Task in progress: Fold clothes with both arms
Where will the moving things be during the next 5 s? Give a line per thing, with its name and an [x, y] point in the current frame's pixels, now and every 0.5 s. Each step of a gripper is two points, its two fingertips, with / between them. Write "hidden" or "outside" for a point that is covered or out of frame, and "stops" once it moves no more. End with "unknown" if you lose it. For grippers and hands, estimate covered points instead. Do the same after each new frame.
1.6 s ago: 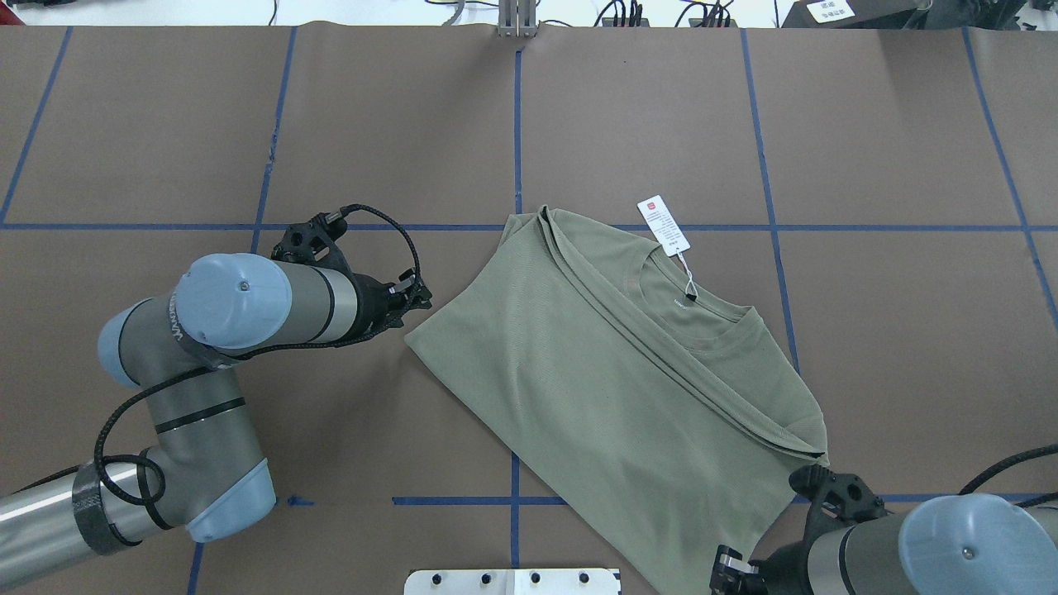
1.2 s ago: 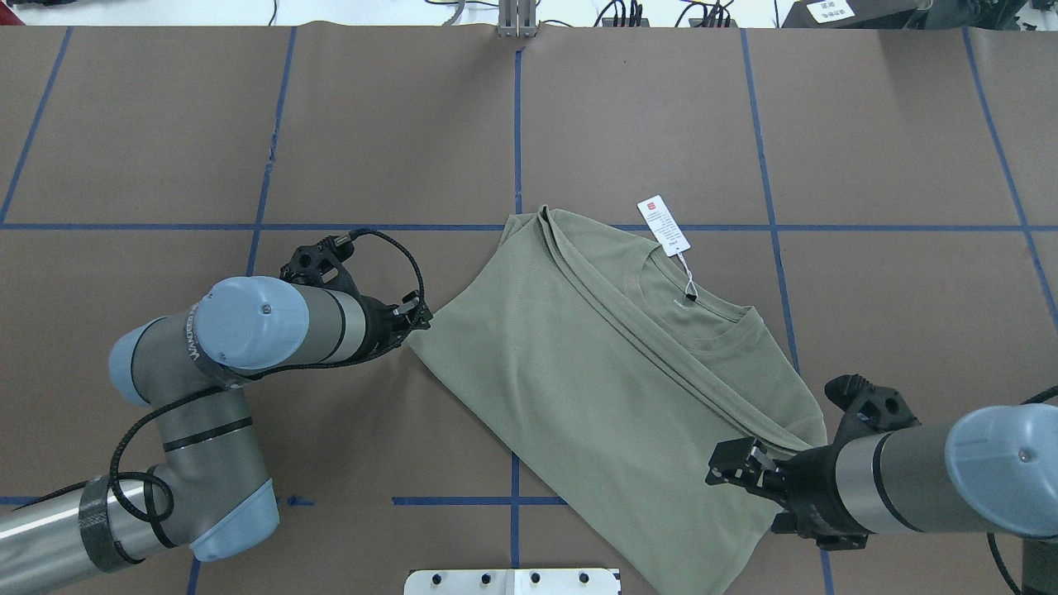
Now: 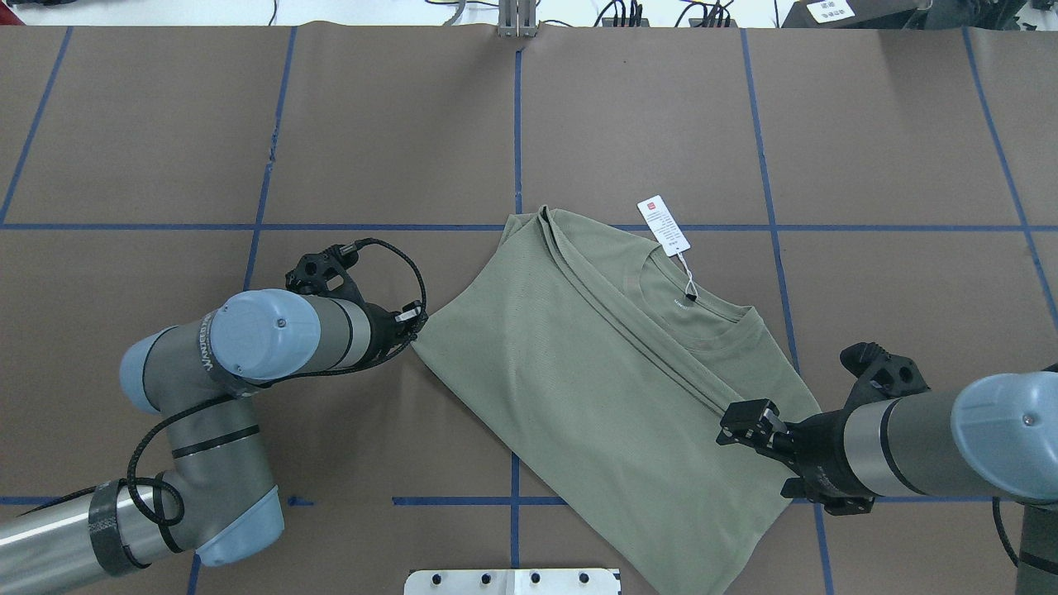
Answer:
olive green shirt: [627, 383] [569, 342] [512, 301] [474, 271] [466, 261] stops
robot's left gripper: [407, 337]/[415, 332] [371, 290]/[372, 290] [338, 176]/[340, 175] [360, 93]/[361, 92] [361, 92]/[381, 81] [342, 129]/[362, 117] [325, 143]/[346, 132] [315, 151]/[335, 140] stops
robot's right gripper: [721, 438]/[781, 486] [722, 436]/[781, 483] [724, 429]/[782, 477] [721, 411]/[778, 460] [688, 385]/[746, 428] [580, 363]/[645, 391] [539, 393]/[604, 373] [520, 407]/[567, 380] [525, 403]/[544, 392] [534, 397]/[536, 396] [572, 392]/[574, 391]

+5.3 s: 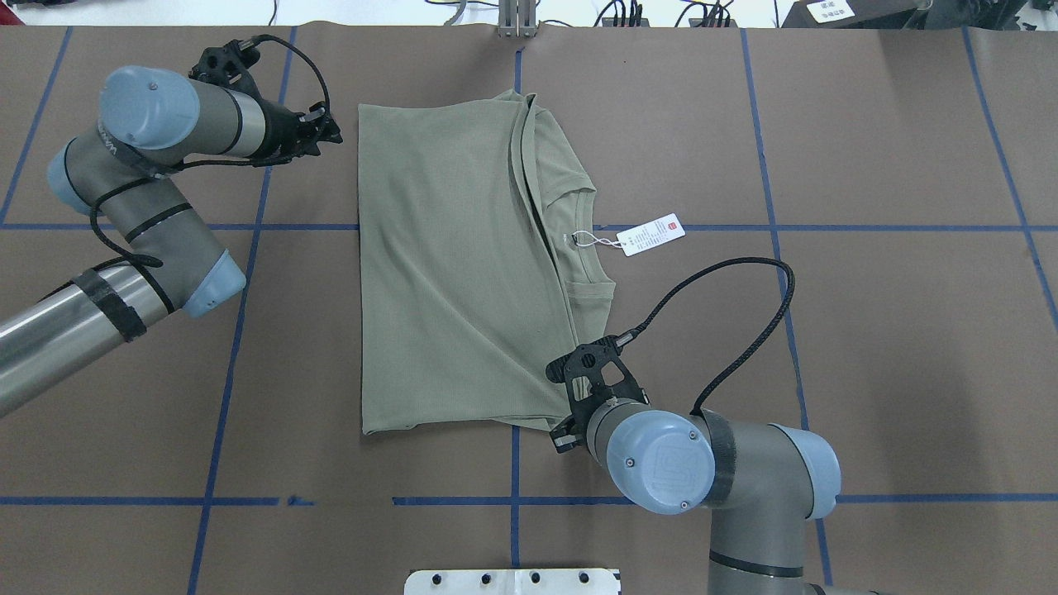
robot's right gripper: [584, 410]/[586, 409] [580, 417]/[582, 416] [564, 414]/[598, 399] [559, 400]/[606, 399] [555, 382]/[599, 399] [556, 367]/[604, 392] [551, 367]/[598, 393] [548, 367]/[593, 392] [554, 374]/[590, 394] [558, 383]/[585, 397] [560, 390]/[574, 397]

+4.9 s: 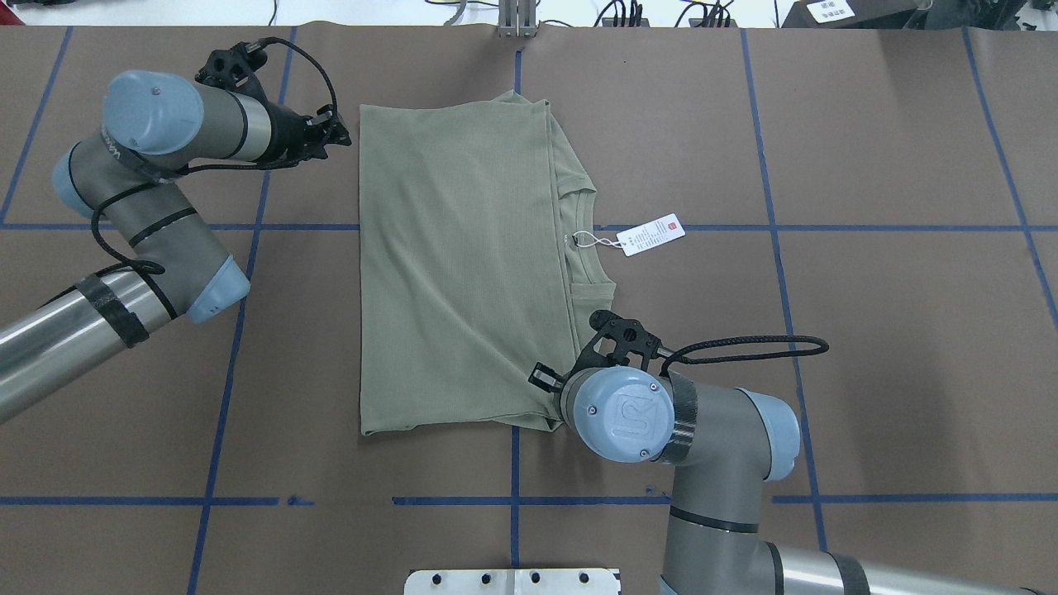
olive green shirt: [478, 266] [478, 267] [483, 273] [491, 286] stops
robot's left gripper: [327, 152]/[349, 140] [327, 152]/[349, 140] [373, 198]/[392, 181] [395, 311]/[418, 289] [391, 395]/[420, 371] [377, 428]/[408, 405] [379, 451]/[407, 430] [388, 450]/[397, 443] [391, 454]/[396, 450] [386, 467]/[406, 453] [398, 469]/[399, 468]
robot's right gripper: [559, 389]/[577, 398] [566, 392]/[569, 394] [573, 394]/[578, 397] [587, 412]/[591, 414] stops

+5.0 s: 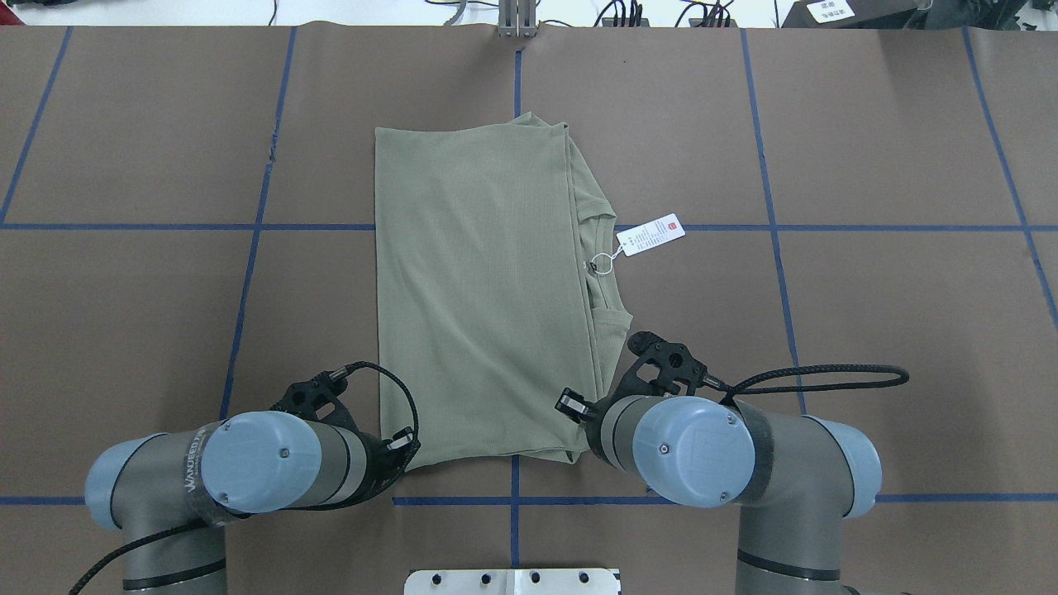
olive green shirt: [494, 293] [510, 313] [521, 326] [521, 306] [525, 273] [521, 254] stops
robot's left gripper: [398, 469]/[399, 469] [411, 480]/[413, 479] [422, 496]/[424, 495] [415, 423]/[417, 422] [402, 284]/[403, 283] [394, 214]/[395, 213] [397, 186]/[398, 185] [353, 147]/[383, 129] [349, 140]/[383, 120] [316, 115]/[349, 96] [304, 111]/[338, 92]
robot's right gripper: [589, 419]/[593, 422] [624, 438]/[628, 440] [630, 465]/[634, 468] [627, 385]/[631, 389] [611, 266]/[614, 269] [585, 201]/[588, 204] [569, 179]/[585, 191] [586, 117]/[636, 138] [571, 142]/[618, 161] [549, 210]/[552, 211] [547, 201]/[547, 201]

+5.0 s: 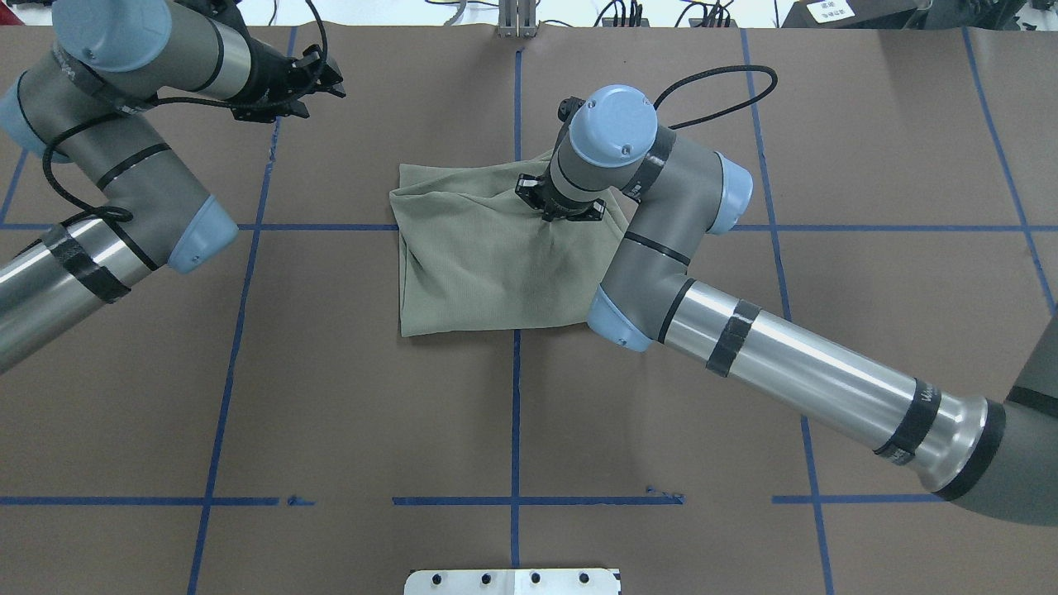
robot's left gripper: [302, 112]/[336, 93] [287, 121]/[321, 102] [250, 125]/[287, 116] [140, 102]/[179, 104] outside/[34, 109] outside outside outside outside outside outside
robot's right gripper: [550, 196]/[550, 196] [591, 145]/[591, 145] [685, 116]/[685, 116] [854, 123]/[854, 123] [983, 175]/[999, 173] outside outside outside outside outside outside

